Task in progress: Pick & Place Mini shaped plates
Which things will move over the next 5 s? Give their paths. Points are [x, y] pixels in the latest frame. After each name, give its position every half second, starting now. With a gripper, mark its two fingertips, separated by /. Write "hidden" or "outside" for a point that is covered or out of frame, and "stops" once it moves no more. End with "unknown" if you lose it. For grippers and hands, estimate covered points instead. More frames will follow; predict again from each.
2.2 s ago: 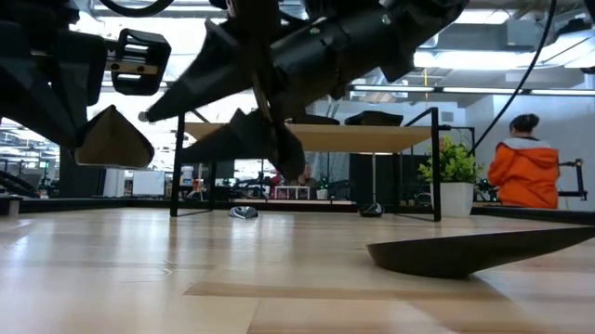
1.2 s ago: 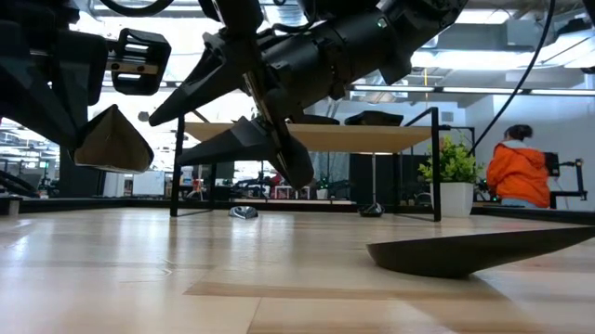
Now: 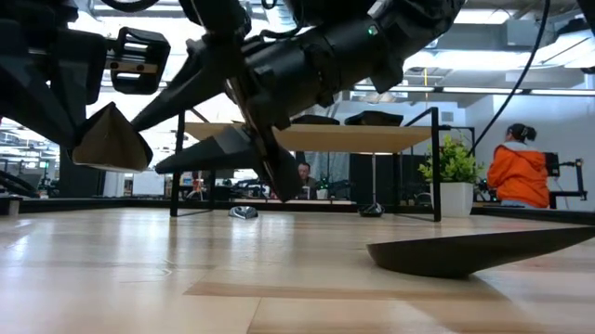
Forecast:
dark teardrop-shaped mini plate: [112, 141] [113, 142] [116, 145] [119, 148] [119, 156] [106, 183] [93, 211] [86, 227] stops
robot's left gripper: [80, 141]/[75, 141] [81, 141]/[77, 142] [95, 134]/[91, 134] [96, 132]/[92, 132] [109, 132]/[88, 134] [119, 134]/[81, 137] [73, 157]/[29, 154] [21, 159]/outside [27, 55]/outside [51, 128]/[45, 101] [56, 124]/[51, 94]
robot's right gripper: [130, 134]/[155, 169] [129, 134]/[151, 166] [132, 140]/[152, 169] [135, 145]/[148, 165] [135, 144]/[146, 160] [135, 145]/[146, 161] [155, 174]/[173, 196] [168, 190]/[188, 212] [175, 164]/[189, 185] [321, 134]/[321, 137] [339, 109]/[339, 110]

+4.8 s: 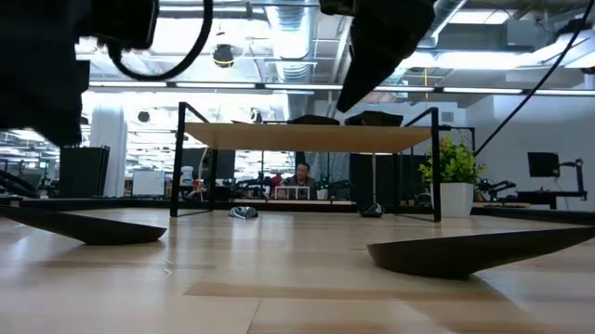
robot's left gripper: [67, 140]/[65, 112] [41, 74]/[32, 25] outside outside outside outside [191, 55]/[204, 36] [216, 22]/outside [156, 67]/[175, 36] [79, 124]/[97, 91] [62, 155]/[74, 129]
robot's right gripper: [338, 111]/[339, 112] [345, 114]/[345, 116] [357, 121]/[356, 122] [402, 63]/[391, 66] outside outside outside outside outside outside outside/[512, 16]

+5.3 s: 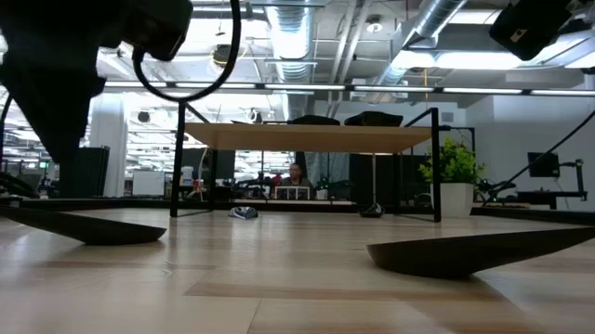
dark teardrop-shaped mini plate: [86, 227] [86, 227] [86, 227] [86, 227] [87, 227] [90, 227] [105, 227] [112, 227] stops
robot's left gripper: [65, 161]/[68, 139] [22, 205]/[11, 195] [52, 221]/[49, 220] [45, 228]/[42, 230] [33, 236]/[29, 238] [36, 236]/[34, 237] [38, 236]/[37, 237] [41, 236]/[40, 236] [42, 235]/[42, 235] [63, 200]/[65, 195] [85, 183]/[86, 178]

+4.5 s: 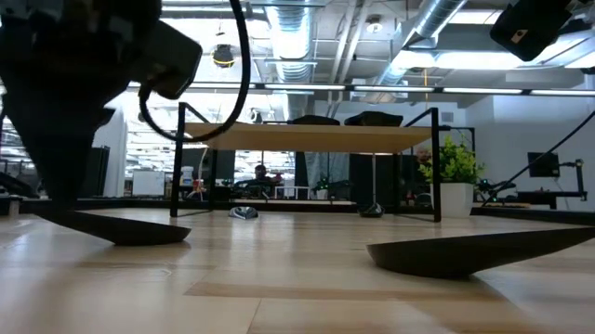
dark teardrop-shaped mini plate: [113, 227] [113, 227] [113, 227] [113, 227] [113, 227] [112, 227] [111, 227] [110, 226] [118, 208] [150, 141] [208, 23]
robot's left gripper: [63, 200]/[65, 195] [85, 183]/[86, 178] [173, 181]/[177, 176] [163, 184]/[170, 173] [161, 197]/[167, 190] [151, 222]/[156, 219] [128, 238]/[131, 235] [130, 236]/[133, 234] [141, 210]/[142, 210] [173, 131]/[173, 131] [225, 10]/[225, 9]

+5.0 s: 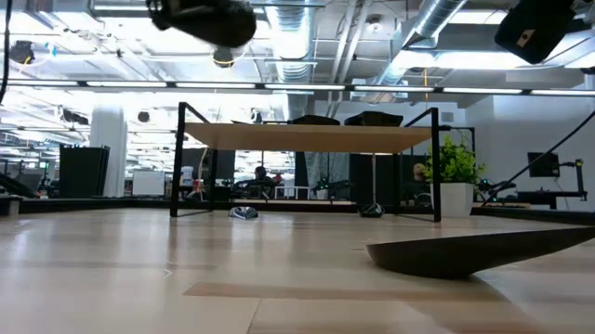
dark teardrop-shaped mini plate: [208, 23] [231, 43] [245, 77] [249, 94] [259, 101] [258, 113] [256, 118] [255, 122] stops
robot's left gripper: [225, 10]/[225, 9] [243, 23]/[243, 23] [251, 73]/[251, 73] [253, 91]/[253, 91] [262, 100]/[262, 100] [262, 111]/[262, 111] [263, 110]/[262, 111] [255, 122]/[255, 123] [260, 120]/[259, 120] [258, 119]/[257, 121] [252, 96]/[251, 98]
robot's right gripper: outside/[512, 20] [466, 17]/[463, 33] [421, 29]/[424, 37] [415, 42]/[420, 49] [415, 42]/[420, 49] [417, 47]/[421, 53] stops

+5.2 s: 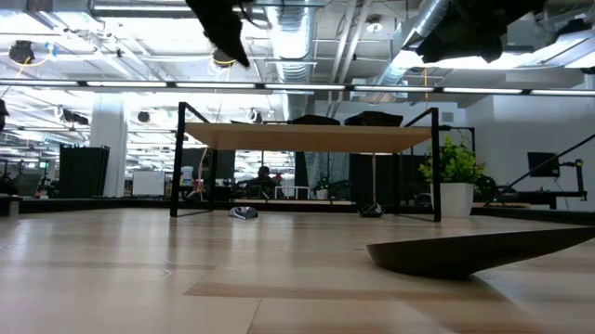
robot's left gripper: [247, 65]/[248, 66] [235, 27]/[234, 21] [228, 22]/[226, 11] [235, 6]/outside [238, 33]/[236, 16] [243, 25]/[240, 7] [246, 20]/[244, 2] stops
robot's right gripper: [418, 48]/[422, 55] [408, 20]/[409, 33] [402, 22]/[400, 47] [545, 175]/[529, 200] [529, 224]/[514, 250] [461, 205]/[464, 236] [425, 209]/[431, 235] [423, 279]/[429, 298] [418, 275]/[424, 294] [418, 280]/[422, 291] [421, 285]/[423, 289]

